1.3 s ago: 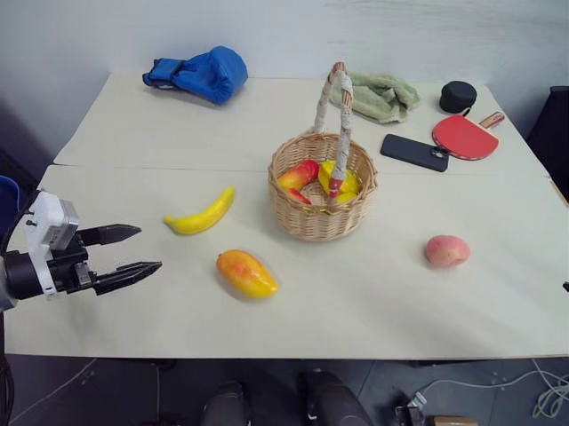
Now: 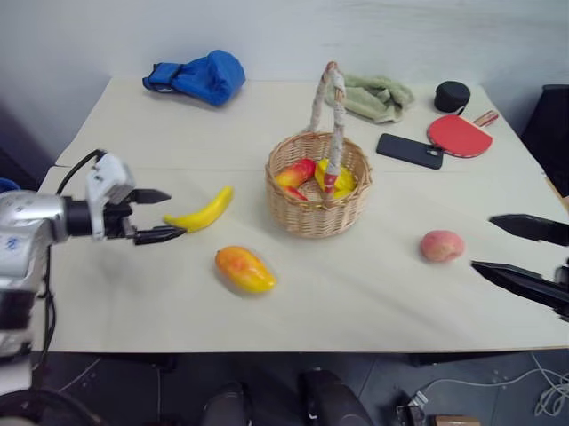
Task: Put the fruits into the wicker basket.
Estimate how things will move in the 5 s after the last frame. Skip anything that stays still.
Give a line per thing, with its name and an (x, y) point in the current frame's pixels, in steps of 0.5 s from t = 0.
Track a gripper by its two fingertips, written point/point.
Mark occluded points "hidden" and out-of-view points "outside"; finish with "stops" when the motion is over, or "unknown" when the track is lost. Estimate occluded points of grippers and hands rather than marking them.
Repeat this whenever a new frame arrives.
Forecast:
yellow banana: (203, 214) (212, 214) (228, 211) (282, 198) (335, 185) (337, 185) (337, 184) (343, 183) (348, 182) stops
orange-yellow mango: (244, 270) (249, 267) (250, 266) (251, 266) (252, 265) (254, 265) (263, 249) (290, 208) (317, 168) (325, 164) (337, 155)
pink peach: (442, 246) (448, 247) (450, 247) (452, 247) (453, 248) (454, 249) (453, 248) (455, 250) stops
wicker basket: (318, 180) (324, 179) (326, 177) (328, 177) (330, 177) (331, 178) (331, 177) (335, 177) (338, 177) stops
left gripper: (172, 197)/(188, 231) (202, 201)/(213, 225) (225, 202)/(234, 220) (271, 164)/(277, 190) (317, 126)/(321, 160) (284, 207)/(271, 237) (282, 239)/(265, 265) (304, 199)/(296, 223) (326, 158)/(326, 181) (339, 146)/(343, 177) (299, 209)/(287, 254)
right gripper: (488, 219)/(470, 264) (431, 202)/(408, 253) (413, 200)/(386, 250) (418, 204)/(389, 251) (423, 209)/(393, 253) (418, 214)/(390, 259) (418, 215)/(388, 258) (417, 210)/(387, 252) (417, 206)/(386, 247) (415, 207)/(384, 247) (480, 228)/(444, 256)

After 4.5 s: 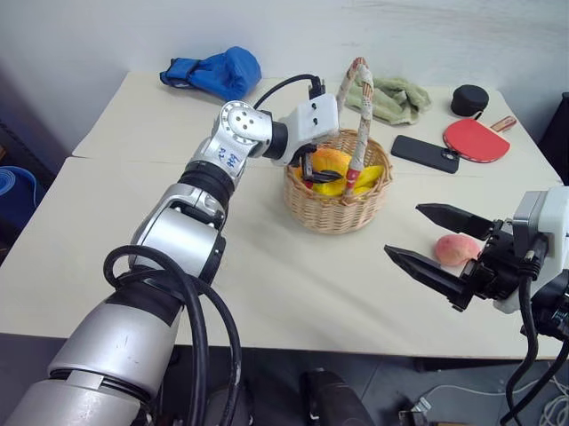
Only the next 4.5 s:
yellow banana: (348, 182) (349, 183) (347, 182) (341, 181) (337, 180) (333, 179) (330, 178) (329, 179) (440, 179) (522, 190)
orange-yellow mango: (325, 164) (337, 155) (335, 153) (330, 152) (326, 151) (322, 149) (318, 147) (316, 146) (437, 148) (528, 166)
pink peach: (457, 250) (458, 251) (456, 248) (438, 216) (404, 201) (368, 192) (331, 183) (332, 183) (448, 184) (531, 201)
wicker basket: (338, 177) (339, 177) (337, 177) (332, 175) (327, 174) (323, 173) (319, 172) (319, 172) (432, 175) (514, 193)
left gripper: (339, 146)/(343, 177) (299, 209)/(287, 254) (299, 220)/(288, 271) (293, 199)/(290, 248) (289, 181)/(290, 230) (286, 166)/(290, 214) (283, 150)/(290, 199) (285, 149)/(291, 197) (293, 139)/(302, 185) (304, 130)/(311, 176)
right gripper: (415, 207)/(384, 247) (480, 228)/(444, 256) (481, 233)/(448, 255) (447, 211)/(423, 228) (412, 190)/(389, 207) (377, 171)/(353, 190) (343, 152)/(317, 172) (333, 153)/(318, 163) (459, 149)/(451, 155) (549, 161)/(543, 166)

